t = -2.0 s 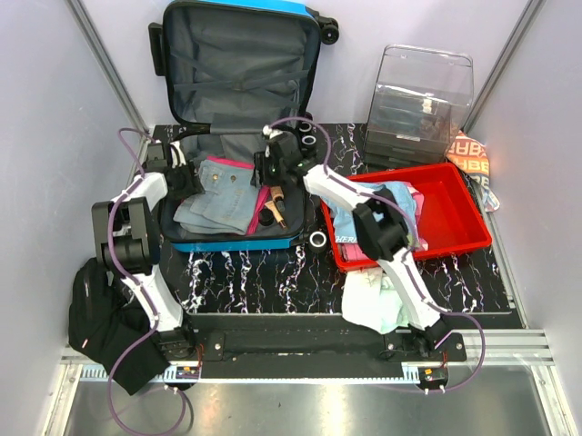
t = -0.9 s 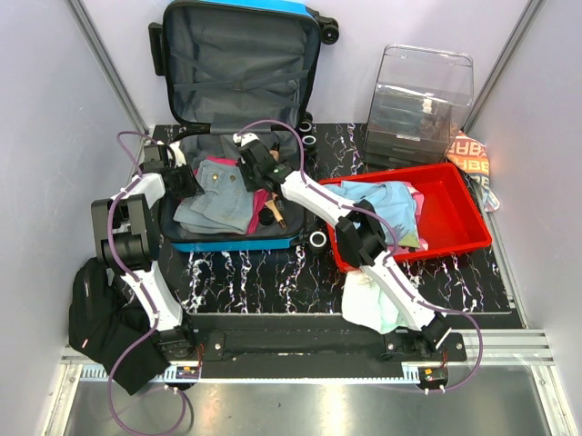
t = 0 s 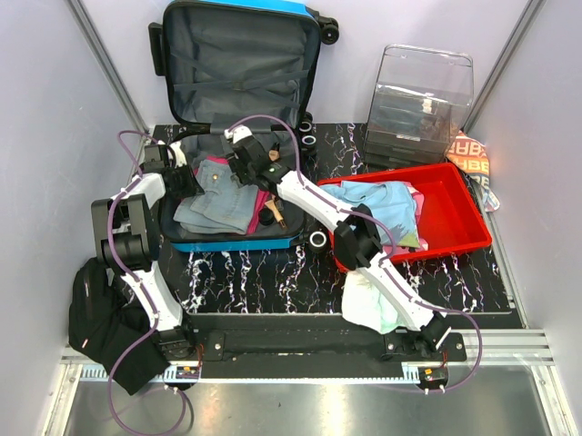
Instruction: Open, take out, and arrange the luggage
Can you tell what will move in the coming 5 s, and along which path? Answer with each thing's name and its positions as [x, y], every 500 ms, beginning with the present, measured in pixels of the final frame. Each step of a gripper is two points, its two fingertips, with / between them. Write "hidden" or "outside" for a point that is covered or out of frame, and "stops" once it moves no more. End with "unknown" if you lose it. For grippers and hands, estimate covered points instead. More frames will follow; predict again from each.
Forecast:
folded light blue jeans: [218, 198] [218, 198] [219, 198] [219, 199] [223, 200] [227, 199] [230, 195] [236, 187] [270, 176] [344, 192] [372, 202]
robot's left gripper: [201, 194]/[204, 194] [201, 194]/[204, 194] [201, 194]/[204, 194] [192, 192]/[204, 190] [199, 187]/[215, 185] [211, 190]/[216, 189] [214, 187]/[214, 187] [214, 173]/[214, 173] [236, 163]/[236, 163] [320, 184]/[320, 184] [353, 195]/[354, 195]
robot's right gripper: [238, 176]/[252, 169] [244, 178]/[259, 172] [249, 178]/[249, 178] [250, 174]/[251, 174] [259, 177]/[259, 177] [262, 179]/[262, 178] [263, 178]/[264, 178] [265, 158]/[265, 158] [292, 141]/[292, 141] [375, 156]/[375, 156] [406, 168]/[406, 168]

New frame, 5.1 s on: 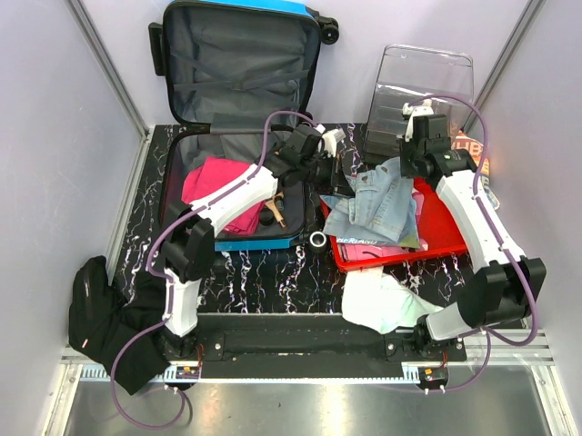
folded light blue jeans: [375, 203] [376, 209] [377, 215] [375, 217] stops
folded magenta garment: [227, 195] [227, 195] [227, 195] [227, 195] [227, 195] [227, 195] [227, 196] [225, 196] [223, 198] [221, 200] [217, 201]
robot's left gripper: [354, 196]/[354, 196] [371, 205]/[372, 205] [353, 203]/[353, 203] [340, 201]/[346, 202] [325, 181]/[343, 186] [222, 167]/[242, 165] [181, 193]/[204, 186] [193, 197]/[213, 192] [203, 193]/[214, 190] [208, 195]/[209, 195] [198, 199]/[200, 198]
robot's right gripper: [408, 167]/[408, 167] [420, 170]/[420, 170] [401, 181]/[401, 181] [403, 163]/[423, 160] [366, 195]/[366, 195] [347, 215]/[349, 215] [268, 162]/[285, 159] [251, 198]/[268, 195] [251, 202]/[269, 199] [256, 199]/[256, 199] [244, 196]/[244, 196]

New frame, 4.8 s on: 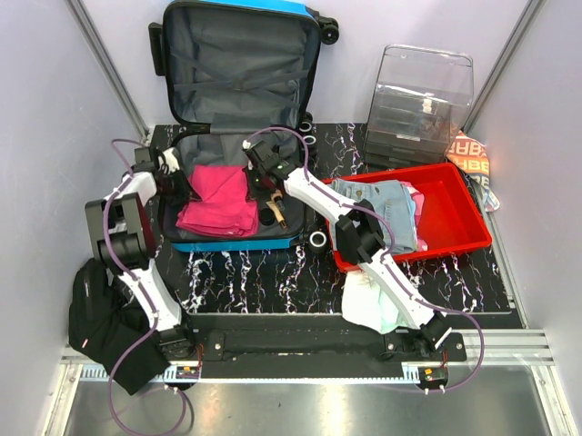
folded magenta garment: [219, 202] [238, 196] [280, 188] [322, 180] [366, 197] [381, 211] [382, 215] stops
robot's left gripper: [199, 202]/[201, 201] [197, 191]/[199, 191] [202, 169]/[203, 168] [269, 170]/[270, 170] [349, 191]/[351, 191] [361, 209]/[363, 210] [355, 213]/[364, 215] [324, 190]/[344, 196] [262, 176]/[281, 176] [241, 169]/[259, 167] [228, 166]/[245, 164]
robot's right gripper: [249, 199]/[249, 199] [240, 189]/[240, 189] [249, 166]/[249, 166] [316, 159]/[316, 159] [403, 187]/[403, 187] [416, 205]/[416, 205] [417, 209]/[427, 210] [405, 173]/[419, 171] [350, 210]/[350, 210] [350, 188]/[353, 187] [372, 164]/[376, 163]

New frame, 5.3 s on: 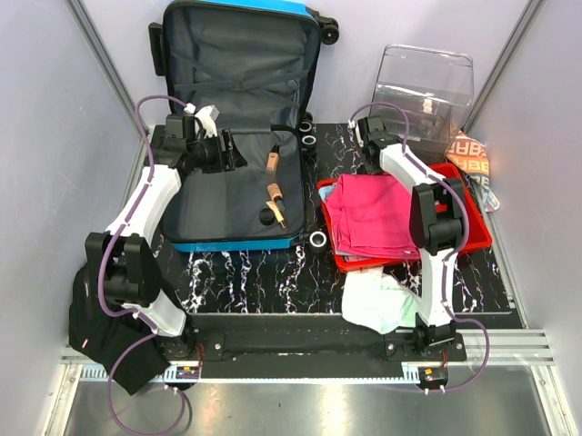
folded light blue jeans: [373, 221] [377, 241] stops
folded magenta garment: [378, 217] [385, 241] stops
red plastic tray: [406, 216] [415, 246] stops
white and mint cloth: [384, 301] [380, 313] stops
clear organizer drawer: [406, 147] [406, 147] [406, 147] [406, 147] [405, 143] [405, 143] [402, 152] [400, 158] stops
robot's left gripper: [228, 166]/[246, 164] [228, 165]/[244, 162] [208, 162]/[225, 160] [190, 162]/[208, 159] [194, 165]/[210, 162] [194, 165]/[210, 161] [193, 165]/[210, 161] [192, 165]/[208, 161] [175, 165]/[199, 163] [167, 167]/[194, 165] [168, 167]/[195, 165]
robot's right gripper: [379, 171]/[383, 169] [406, 193]/[409, 192] [404, 156]/[417, 148] [400, 158]/[407, 149] [400, 151]/[403, 144] [402, 147]/[402, 147] [397, 170]/[397, 170] [382, 177]/[393, 157] [272, 137]/[299, 120] [261, 190]/[284, 178] [270, 197]/[280, 192]

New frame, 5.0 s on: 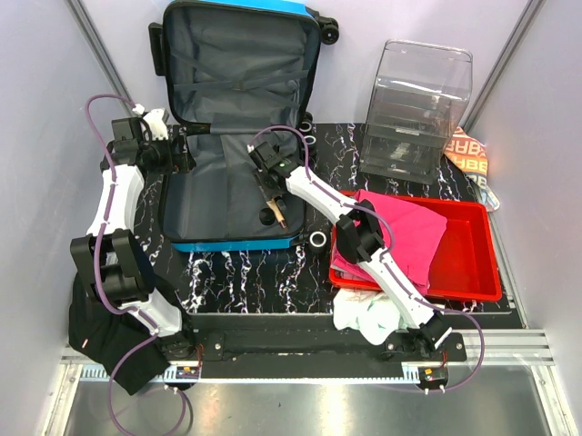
round tan bottle with dark cap: [276, 196] [274, 187] hidden hidden hidden hidden [400, 146] [397, 164] [396, 169] stops
square foundation bottle: hidden hidden [273, 159] [273, 159] [273, 159] [273, 159] [273, 159] hidden hidden hidden [260, 171]
robot's left gripper: [168, 167]/[195, 165] [168, 168]/[195, 167] [169, 168]/[196, 167] [169, 168]/[196, 167] [169, 168]/[196, 167] [169, 168]/[196, 167] [170, 169]/[197, 168] [171, 168]/[197, 167] [171, 168]/[197, 167] [195, 160]/[218, 163] [229, 163]/[252, 168]
robot's right gripper: [270, 196]/[280, 192] [264, 184]/[273, 178] [369, 117]/[379, 109] [387, 155]/[392, 145] [382, 161]/[389, 148] [358, 140]/[371, 121] [248, 134]/[268, 128] [264, 162]/[282, 158] [267, 163]/[280, 160] [255, 176]/[265, 172] [254, 187]/[268, 182]

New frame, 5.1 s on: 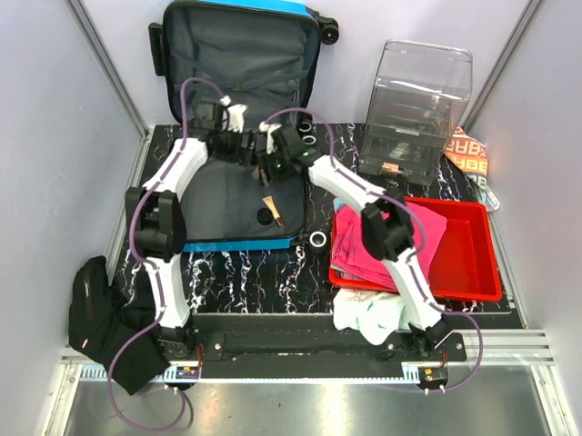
square foundation bottle: [260, 171] [261, 170] [264, 170] [269, 167] [277, 138] [280, 144] [283, 148] hidden hidden hidden [398, 155]
robot's left gripper: [234, 159]/[256, 164] [248, 175]/[269, 181] [261, 175]/[265, 177] [259, 169]/[264, 172] [269, 147]/[272, 151] [275, 152]/[276, 156] [258, 143]/[272, 154] [208, 153]/[230, 159] [193, 157]/[216, 162] [190, 157]/[214, 162] [193, 177]/[213, 185]
robot's right gripper: [259, 183]/[274, 178] [315, 158]/[333, 157] [329, 157]/[349, 156] [316, 163]/[342, 157] [288, 143]/[301, 131] [276, 145]/[279, 139] [306, 130]/[314, 127] [381, 130]/[390, 122] [391, 152]/[396, 143] [389, 160]/[396, 140] [317, 145]/[330, 121]

